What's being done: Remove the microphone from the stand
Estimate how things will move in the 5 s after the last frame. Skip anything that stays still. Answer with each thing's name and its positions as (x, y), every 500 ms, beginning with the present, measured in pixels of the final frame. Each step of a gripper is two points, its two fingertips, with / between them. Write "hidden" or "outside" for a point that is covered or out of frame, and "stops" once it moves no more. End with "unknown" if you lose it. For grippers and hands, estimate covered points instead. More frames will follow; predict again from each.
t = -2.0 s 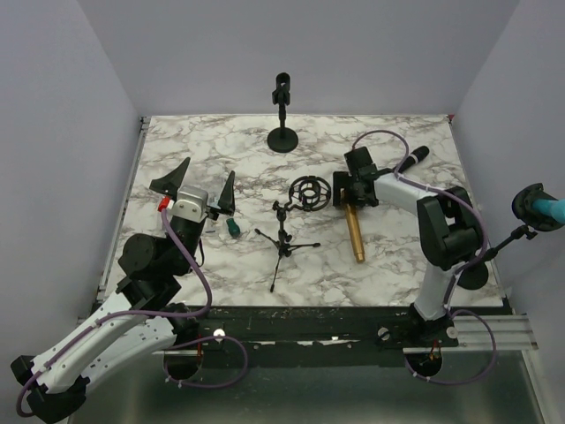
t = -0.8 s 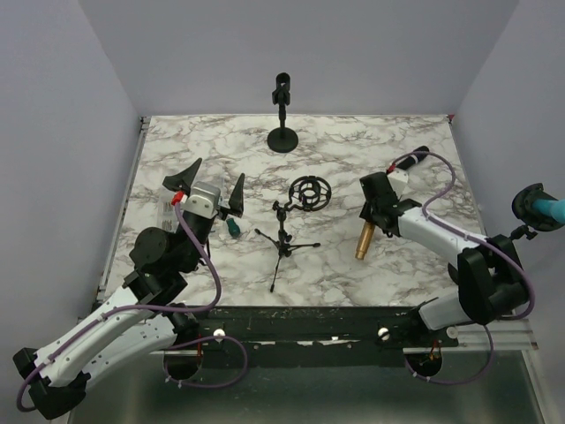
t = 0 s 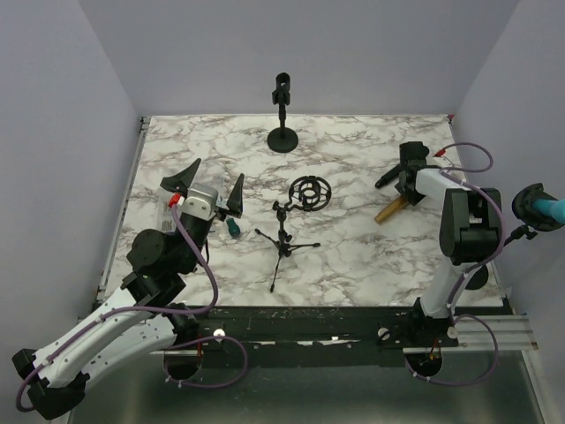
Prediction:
gold microphone: (402, 201) (415, 183) (416, 182) (418, 185) stops
robot's left gripper: (203, 159)/(242, 173) (203, 159)/(243, 173) (204, 159)/(244, 174) (204, 159)/(244, 174) (204, 159)/(244, 174) (208, 159)/(247, 175) (215, 161)/(253, 177) stops
robot's right gripper: (407, 193)/(414, 200) (420, 177)/(426, 185) (418, 173)/(427, 185) (416, 175)/(428, 189) (404, 160)/(424, 179) (336, 225)/(351, 239) (302, 240)/(302, 253) (285, 236)/(285, 248) (285, 237)/(285, 240) (287, 234)/(287, 236) (281, 231)/(283, 231)

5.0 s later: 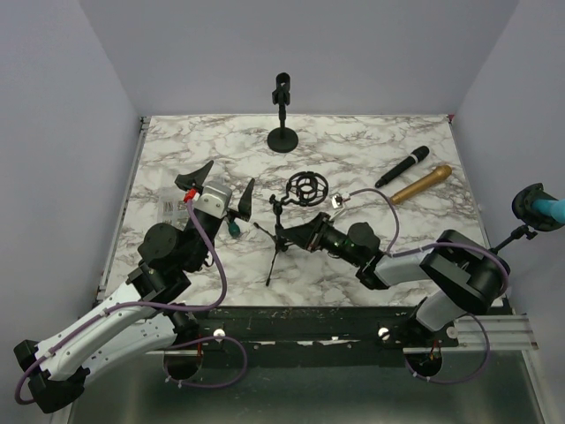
black tripod stand with shock mount: (289, 220) (287, 218) (294, 214) (297, 211) (299, 210) (299, 210) (299, 210) (299, 211) (298, 215) stops
robot's right gripper: (281, 231)/(283, 231) (280, 227)/(284, 226) (285, 222)/(290, 220) (285, 220)/(291, 216) (286, 219)/(292, 215) (289, 223)/(312, 209) (301, 202)/(325, 191) (281, 176)/(284, 175) (283, 194)/(286, 193) (276, 202)/(290, 196) (268, 255)/(290, 245)

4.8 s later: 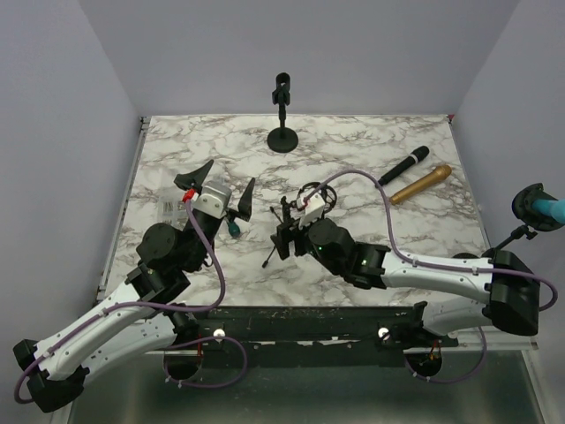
black tripod stand with shock mount: (298, 217) (298, 218) (299, 218) (302, 213) (326, 181) (340, 141) (337, 124) stops
robot's right gripper: (272, 235)/(296, 221) (258, 258)/(283, 255) (271, 248)/(281, 249) (295, 252)/(296, 252) (312, 226)/(312, 226) (329, 176)/(330, 176) (327, 158)/(327, 158) (320, 155)/(336, 155) (327, 177)/(353, 179) (386, 195)/(410, 210) (440, 220)/(459, 244)

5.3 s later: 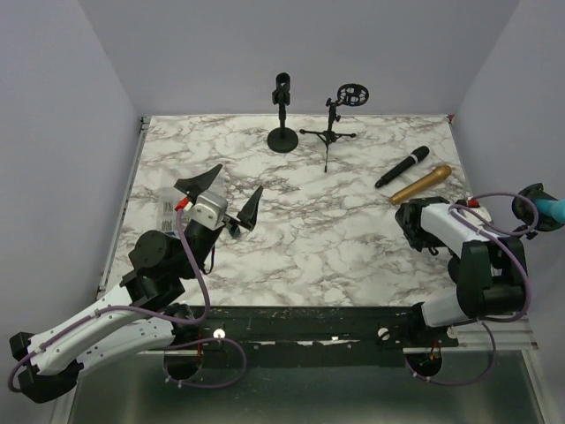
black round-base stand with shock mount: (505, 239) (505, 239) (505, 235) (502, 228) (494, 225) (472, 216) (436, 206) (395, 197) (362, 193) (345, 191) (346, 192)
blue microphone: (552, 209) (552, 209) (553, 202) (555, 190) (544, 188) (506, 175) (461, 166) (415, 158) (379, 153) (360, 151) (360, 152)
robot's right gripper: (477, 226)/(491, 256) (497, 223)/(506, 254) (501, 229)/(505, 246) (502, 234)/(504, 240) (490, 231)/(492, 235) (468, 224)/(470, 228) (435, 213)/(438, 217) (380, 199)/(384, 201) (348, 198)/(352, 201) (331, 195)/(360, 209) (319, 234)/(353, 238)

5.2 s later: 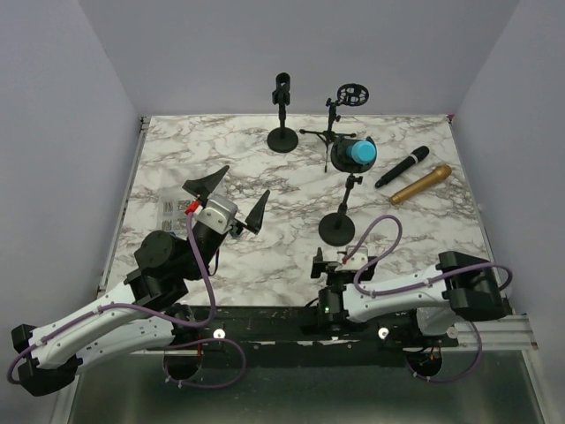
blue microphone: (360, 152) (360, 152) (360, 152) (360, 152) (353, 150) (348, 147) (350, 146) (350, 146) (350, 146) (350, 146) (360, 146)
robot's left gripper: (231, 166)/(269, 189) (246, 169)/(281, 192) (249, 170)/(284, 193) (250, 167)/(286, 190) (206, 182)/(241, 201) (196, 176)/(234, 193) (229, 148)/(269, 170) (229, 159)/(265, 178) stops
robot's right gripper: (322, 245)/(357, 246) (336, 239)/(368, 245) (306, 250)/(343, 247) (327, 222)/(351, 236) (249, 200)/(247, 224) (267, 236)/(276, 246) (343, 225)/(367, 227) (348, 194)/(386, 188) (341, 156)/(380, 148) (335, 144)/(364, 135) (341, 138)/(361, 131)

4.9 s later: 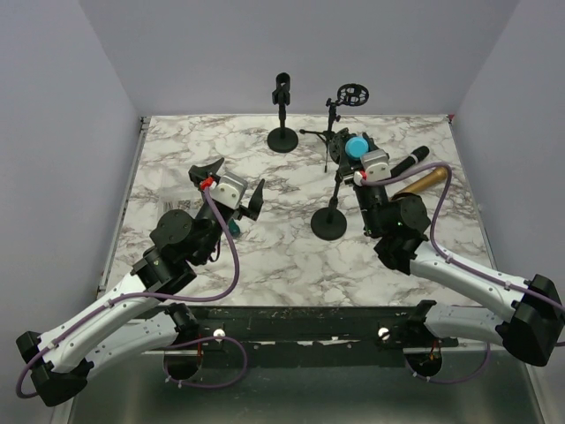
blue microphone: (356, 148) (384, 136) (415, 124) (426, 141) (425, 170) (417, 203) (421, 203) (425, 203) stops
robot's left gripper: (225, 158)/(263, 178) (228, 159)/(265, 179) (230, 159)/(267, 180) (233, 160)/(269, 181) (237, 162)/(273, 184) (238, 163)/(274, 185) stops
robot's right gripper: (341, 138)/(362, 131) (351, 128)/(373, 121) (404, 108)/(429, 102) (431, 127)/(454, 132) (427, 152)/(443, 160) (428, 183)/(438, 194) (435, 198)/(442, 210) (440, 193)/(447, 205) (444, 189)/(450, 201) (443, 187)/(451, 201) (443, 184)/(452, 200)

